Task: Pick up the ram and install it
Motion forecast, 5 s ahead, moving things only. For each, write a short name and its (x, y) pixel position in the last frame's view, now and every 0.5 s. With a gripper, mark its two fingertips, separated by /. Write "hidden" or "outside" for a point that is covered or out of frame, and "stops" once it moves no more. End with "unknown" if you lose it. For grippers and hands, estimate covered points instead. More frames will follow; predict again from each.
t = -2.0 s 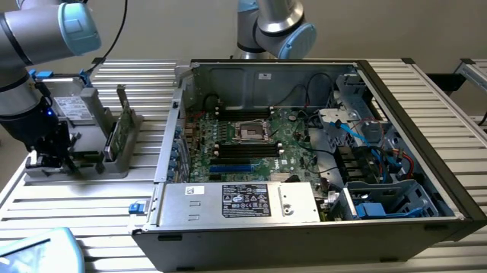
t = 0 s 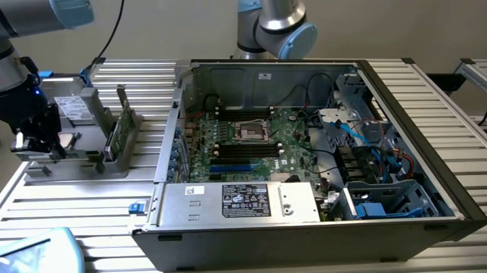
green RAM stick: (53, 155) (51, 151) (51, 146) (53, 141) (58, 135) (62, 129) (67, 124) (75, 120) (87, 118) (95, 115) (100, 112)
black robot gripper: (62, 159)/(64, 156) (61, 155)/(63, 152) (61, 150)/(64, 147) (63, 145)/(65, 142) (68, 139)/(70, 136) (72, 133)/(74, 130) (77, 128)/(79, 125) (84, 125)/(86, 122) (95, 123)/(97, 120) (103, 120)/(105, 117) (109, 116)/(110, 113)

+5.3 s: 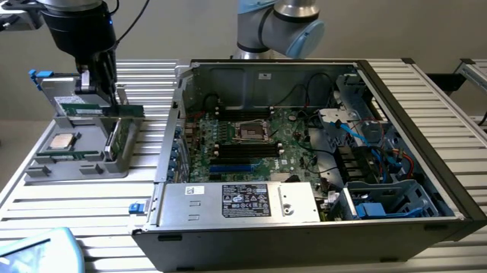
green RAM stick: (103, 110) (108, 107) (114, 103) (121, 100) (129, 97) (140, 96) (151, 95) (163, 94) (175, 94) (187, 93) (200, 93)
black robot gripper: (112, 114)/(113, 111) (118, 111)/(119, 108) (123, 108)/(125, 105) (130, 104)/(131, 101) (137, 102)/(139, 99) (147, 101)/(149, 98) (158, 100)/(160, 97) (170, 99)/(172, 96) (182, 99)/(183, 96) (195, 98)/(195, 95) (208, 98)/(208, 95)

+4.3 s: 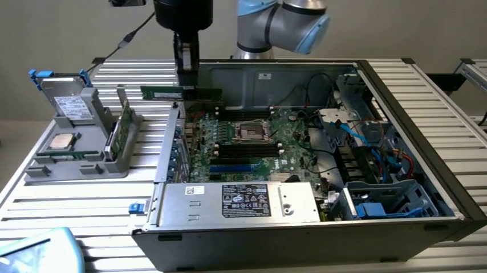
green RAM stick: (182, 93) (195, 93) (208, 93) (221, 93) (235, 93) (242, 93) (246, 93) (247, 93) (249, 95) (251, 96) (253, 97)
black robot gripper: (189, 99)/(190, 96) (202, 98)/(203, 95) (215, 98)/(216, 95) (229, 98)/(229, 95) (242, 98)/(242, 95) (249, 98)/(249, 95) (253, 99)/(253, 96) (254, 99)/(254, 96) (256, 100)/(256, 97) (258, 101)/(258, 98) (260, 102)/(260, 99)

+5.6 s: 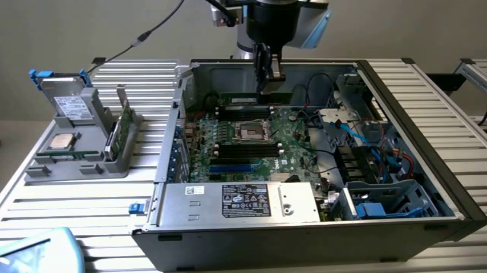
green RAM stick: (255, 99) (256, 101) (256, 103) (256, 103) (256, 103) (255, 105) (255, 106) (254, 107) (254, 109) (253, 113) (252, 116)
black robot gripper: (262, 103)/(262, 100) (262, 105)/(262, 102) (262, 107)/(262, 104) (262, 108)/(262, 105) (262, 108)/(262, 105) (261, 109)/(261, 106) (261, 111)/(261, 108) (261, 112)/(261, 109) (260, 114)/(260, 111) (259, 117)/(259, 114) (258, 120)/(258, 117)

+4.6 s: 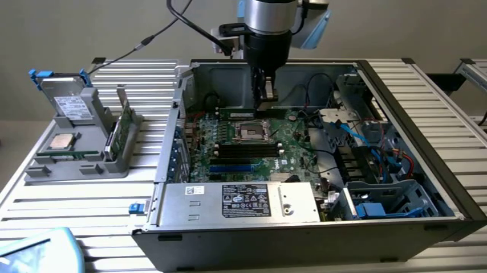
green RAM stick: (253, 114) (252, 117) (252, 120) (251, 123) (251, 126) (250, 129) (250, 132) (249, 135) (249, 138) (249, 140) (249, 143)
black robot gripper: (259, 118)/(259, 114) (258, 120)/(258, 117) (258, 123)/(258, 120) (257, 126)/(257, 123) (256, 129)/(256, 126) (256, 133)/(256, 130) (255, 136)/(255, 133) (255, 138)/(255, 135) (254, 141)/(254, 138) (254, 144)/(254, 141) (254, 147)/(254, 144)

